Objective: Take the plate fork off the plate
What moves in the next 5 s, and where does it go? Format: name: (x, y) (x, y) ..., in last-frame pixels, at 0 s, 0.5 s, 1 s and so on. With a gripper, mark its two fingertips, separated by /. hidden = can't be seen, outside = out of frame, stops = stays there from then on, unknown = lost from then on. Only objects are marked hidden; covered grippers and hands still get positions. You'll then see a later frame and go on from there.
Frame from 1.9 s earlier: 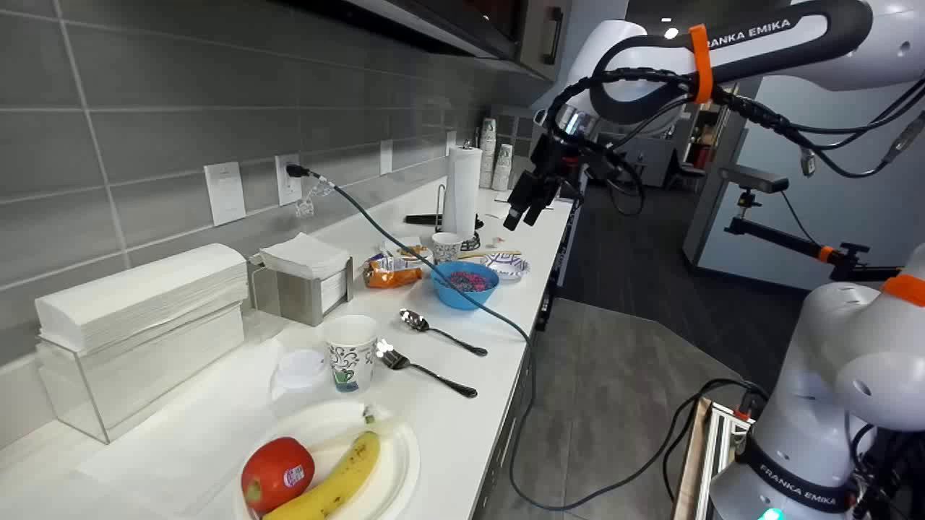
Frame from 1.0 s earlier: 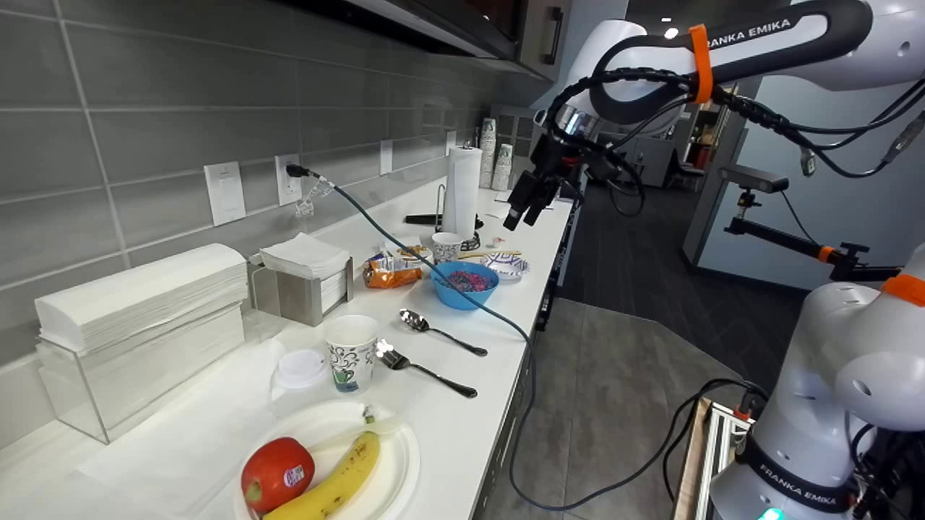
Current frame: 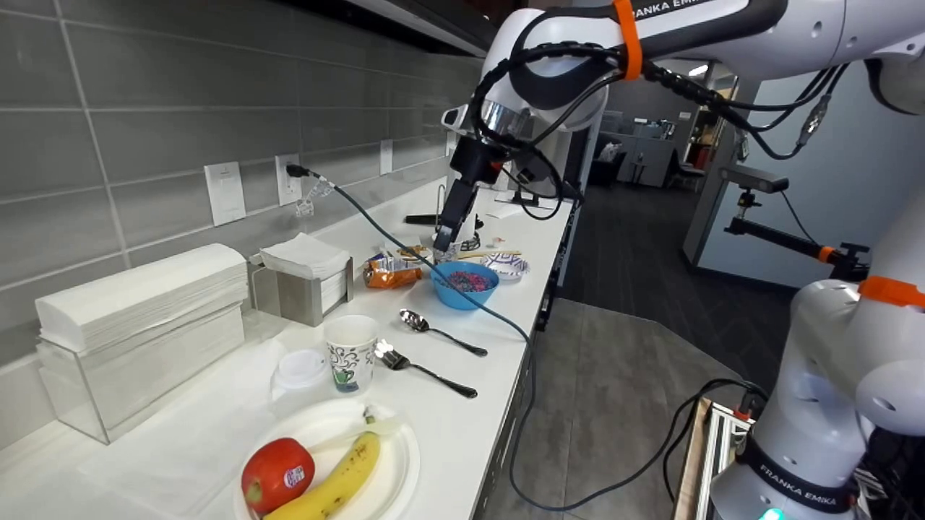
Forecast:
gripper: (449, 240)/(442, 249) (434, 250)/(430, 260) (436, 256)/(433, 269) (409, 281)/(412, 299) (388, 313)/(396, 337) (382, 346)/(389, 374) (381, 349)/(387, 378) (382, 379)/(386, 416) (383, 387)/(385, 426) (369, 395)/(368, 417) (352, 407)/(350, 432)

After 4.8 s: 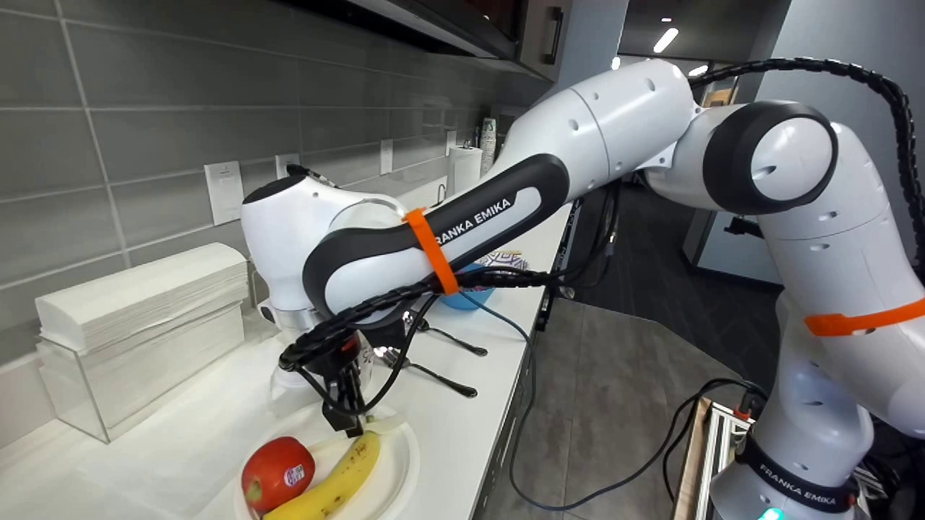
white plastic fork: (356, 435) (357, 436) (358, 437) (358, 437) (352, 424) (355, 408) (387, 415) (420, 410) (450, 402) (502, 392) (529, 376)
gripper: (358, 404)/(357, 429) (344, 408)/(343, 431) (344, 425)/(343, 441) (346, 438)/(346, 444) (337, 421)/(337, 427) (330, 400)/(327, 409) (375, 401)/(371, 411) (405, 397)/(402, 406) (425, 393)/(423, 402) (490, 387)/(487, 394) (520, 364)/(515, 368)

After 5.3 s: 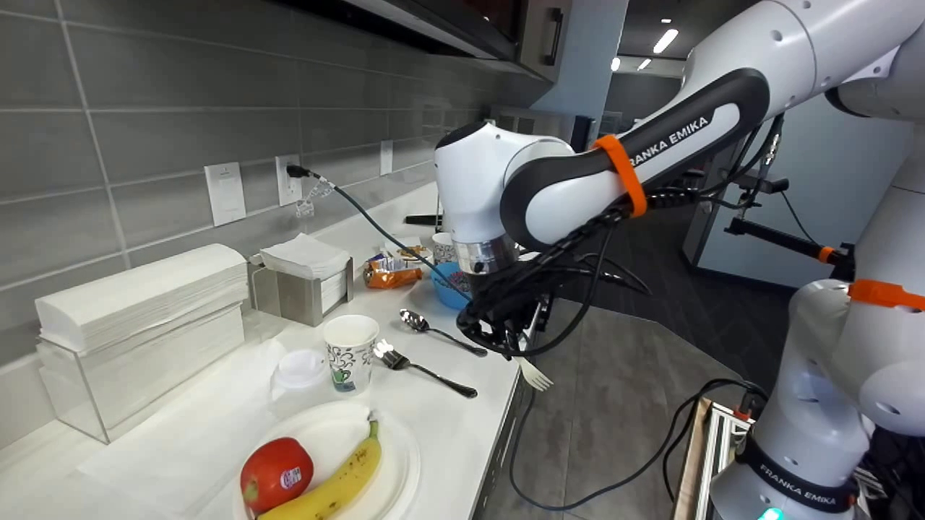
white plastic fork: (525, 364) (484, 371) (480, 376) (459, 388) (451, 399) (443, 409) stops
gripper: (514, 351)/(508, 354) (480, 357)/(473, 359) (477, 360)/(470, 363) (455, 373)/(449, 375) (444, 385)/(438, 387) (442, 381)/(423, 386) (452, 352)/(411, 372) (488, 317)/(462, 352) (506, 287)/(496, 324) (499, 282)/(495, 320) (469, 274)/(483, 314)

